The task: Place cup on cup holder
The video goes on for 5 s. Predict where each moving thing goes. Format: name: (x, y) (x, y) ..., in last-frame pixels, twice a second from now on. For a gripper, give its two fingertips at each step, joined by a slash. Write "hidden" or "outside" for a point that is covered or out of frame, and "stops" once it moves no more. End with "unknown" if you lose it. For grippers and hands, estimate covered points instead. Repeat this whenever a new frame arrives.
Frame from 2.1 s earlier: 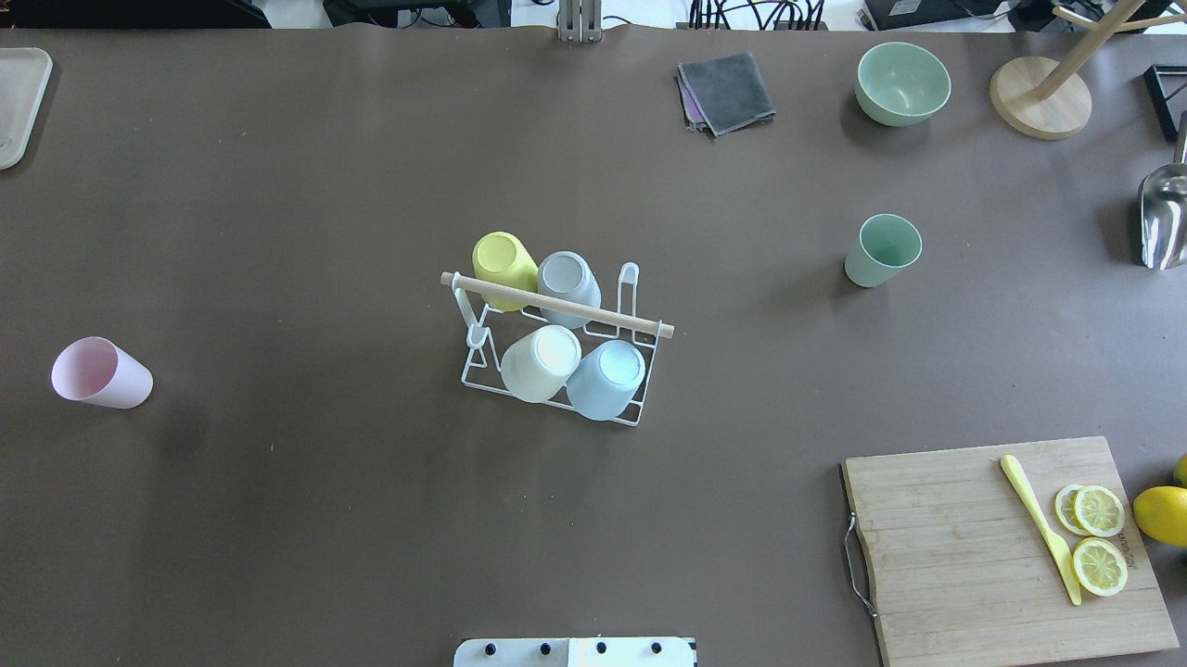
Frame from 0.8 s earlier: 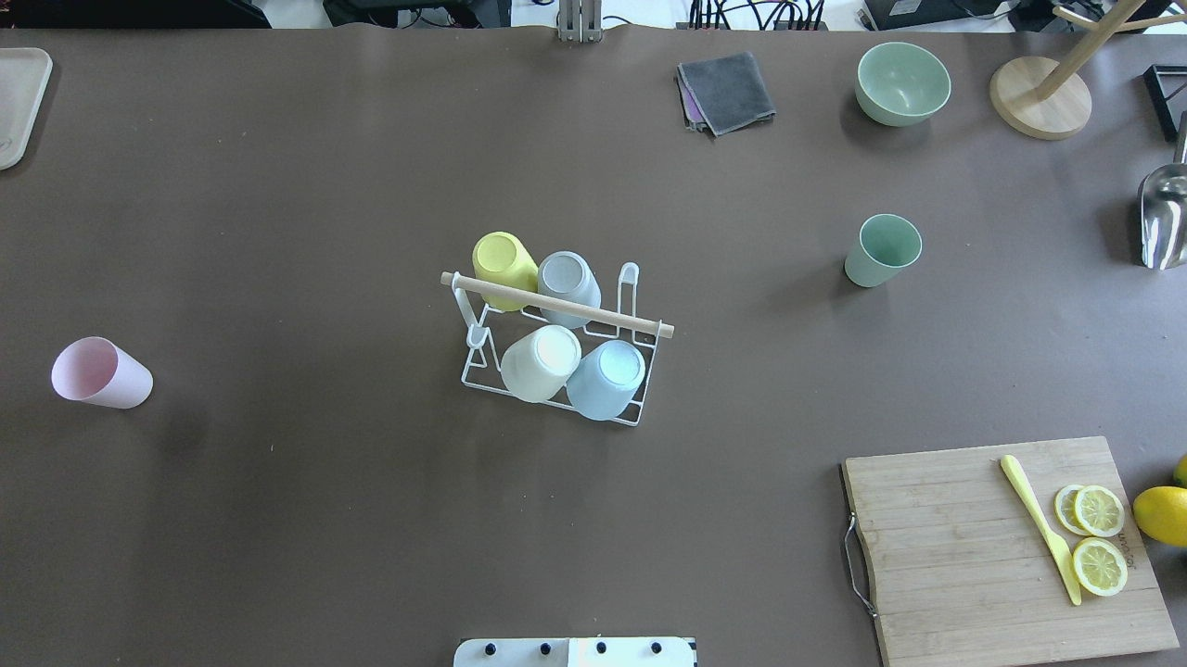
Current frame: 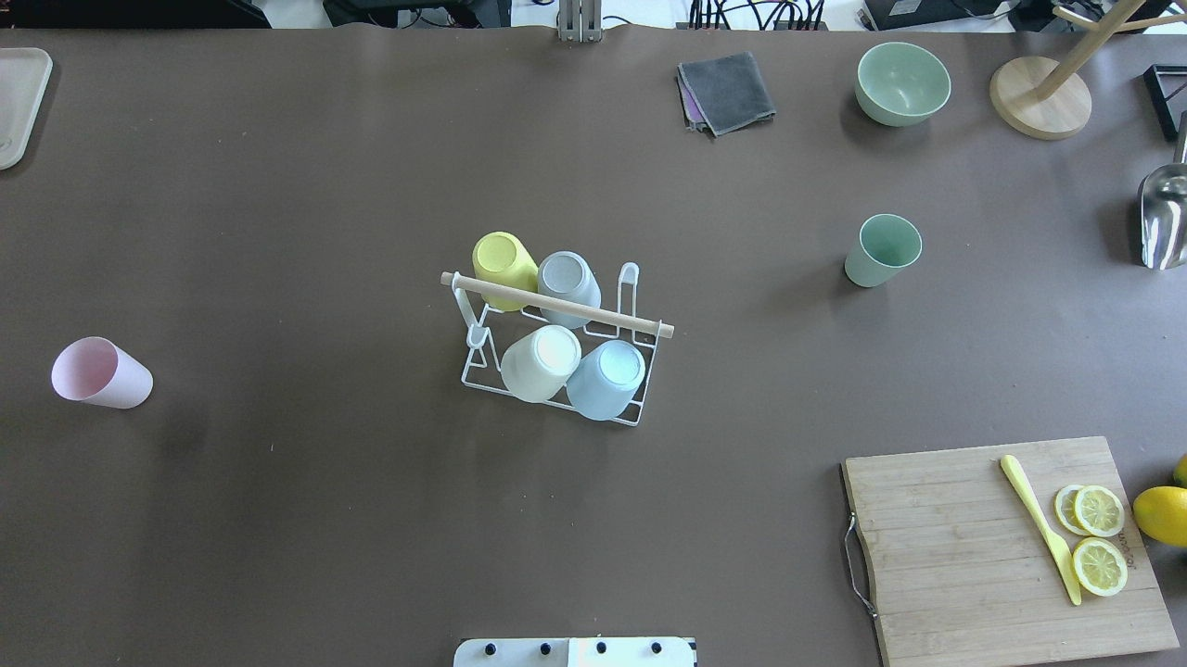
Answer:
robot's left gripper: outside outside outside outside outside outside outside outside outside outside/(10, 279) (20, 237)/(91, 277)
robot's right gripper: outside outside outside outside outside (1177, 227)/outside (1060, 247)/(1133, 242) (960, 256)/(1030, 246) (908, 210)/(974, 196) (862, 152)/(924, 133) (826, 154)/(882, 129)

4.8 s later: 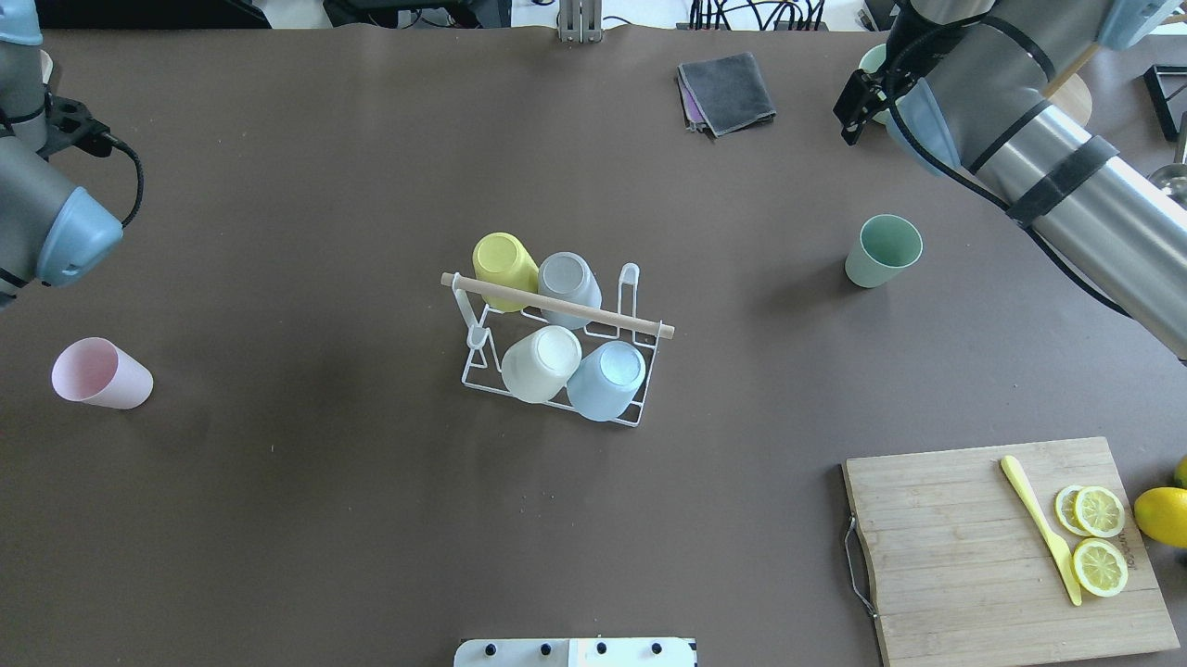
mint green cup: (883, 250) (883, 250) (883, 250) (883, 250) (883, 250) (883, 250) (883, 250) (884, 250) (881, 232) (857, 165) (826, 83)
robot's left gripper: outside/(49, 276) (75, 262)/(145, 295) (138, 303)/(201, 336) (134, 314)/(185, 355) (130, 322)/(176, 367) (119, 324)/(161, 374) (98, 323)/(138, 375) (84, 332)/(123, 385) (76, 340)/(115, 393) (63, 349)/(102, 402) (48, 358)/(85, 411)
robot's right gripper: (848, 142)/(907, 119) (810, 173)/(863, 146) (812, 193)/(865, 168) (820, 216)/(872, 191) (833, 233)/(886, 209) (833, 262)/(885, 238) (840, 275)/(891, 249) (846, 274)/(891, 251) (854, 259)/(892, 239) (823, 191)/(860, 173) (793, 96)/(829, 74)

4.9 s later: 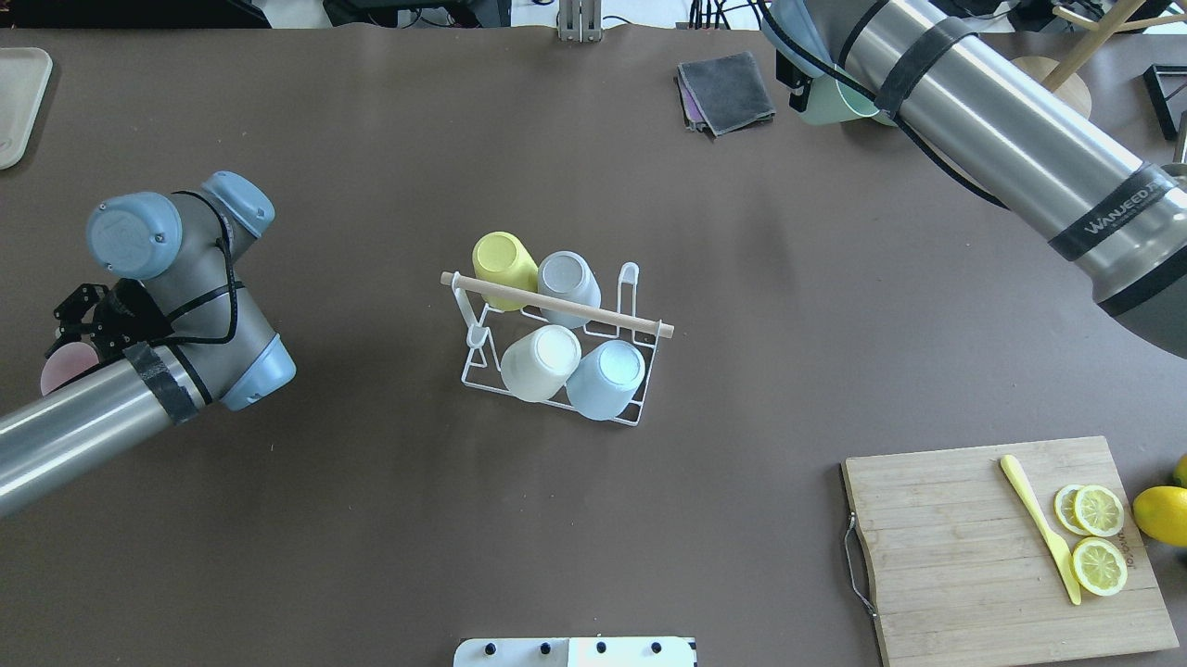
pink cup: (91, 378) (76, 381) (133, 362) (200, 339) (265, 319) (302, 319) (340, 319) (384, 299) (434, 279) (448, 281) (456, 284)
mint green cup: (835, 91) (796, 54) (752, 69) (707, 90) (664, 113) (638, 155) (612, 197) (600, 224) (605, 241) (618, 271) (629, 296)
robot's left gripper: (52, 355)/(90, 408) (43, 368)/(74, 411) (53, 359)/(83, 399) (149, 348)/(181, 384) (257, 314)/(279, 352) (301, 304)/(319, 353) (360, 316)/(388, 367) (388, 278)/(429, 320) (437, 264)/(480, 297) (452, 266)/(495, 298) (458, 269)/(500, 301)
robot's right gripper: (799, 113)/(835, 93) (759, 59)/(795, 37) (703, 44)/(739, 24) (669, 56)/(701, 37) (628, 111)/(653, 86) (590, 162)/(614, 135) (581, 188)/(604, 159) (576, 212)/(598, 183) (582, 228)/(604, 198) (595, 249)/(615, 218) (609, 241)/(637, 199)

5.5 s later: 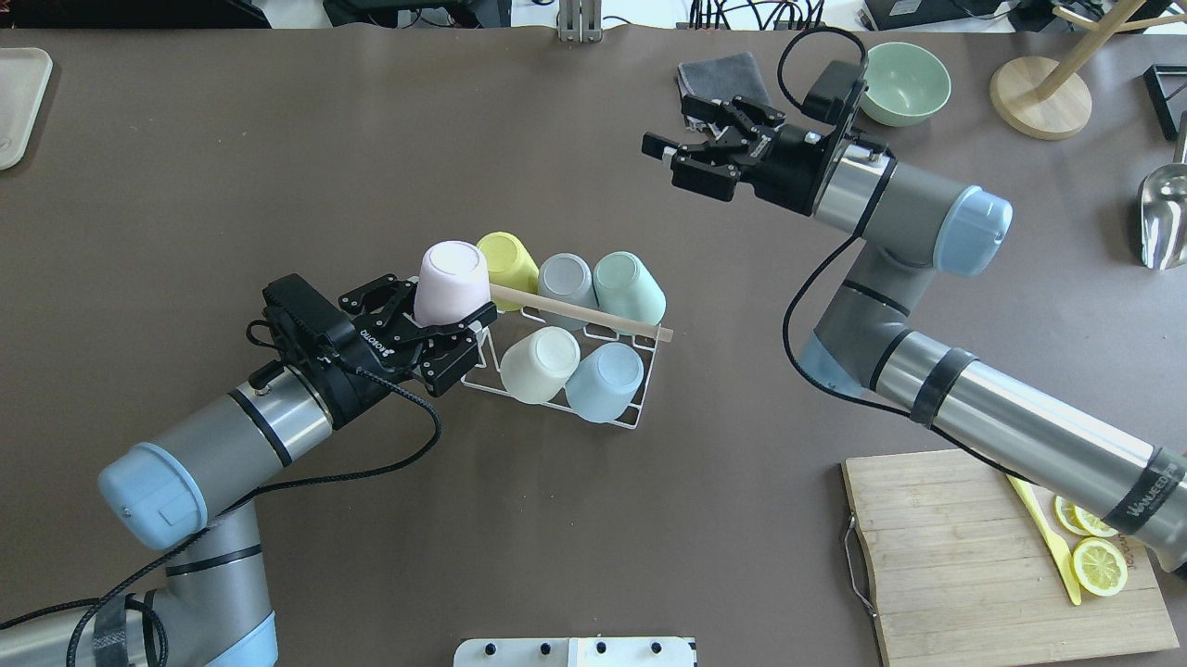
pink cup: (452, 287) (458, 296) (463, 304) (471, 325) (475, 352) stops
robot's left gripper: (454, 273)/(496, 305) (459, 282)/(501, 313) (468, 295)/(509, 327) (460, 298)/(510, 337) (448, 309)/(500, 354) (373, 367)/(416, 417) (227, 358)/(274, 406) (7, 287)/(78, 311) outside outside outside
robot's right gripper: (643, 141)/(680, 104) (716, 29)/(769, 6) (803, 67)/(870, 48) (893, 160)/(967, 135) (1029, 222)/(1108, 197) outside outside outside outside outside outside

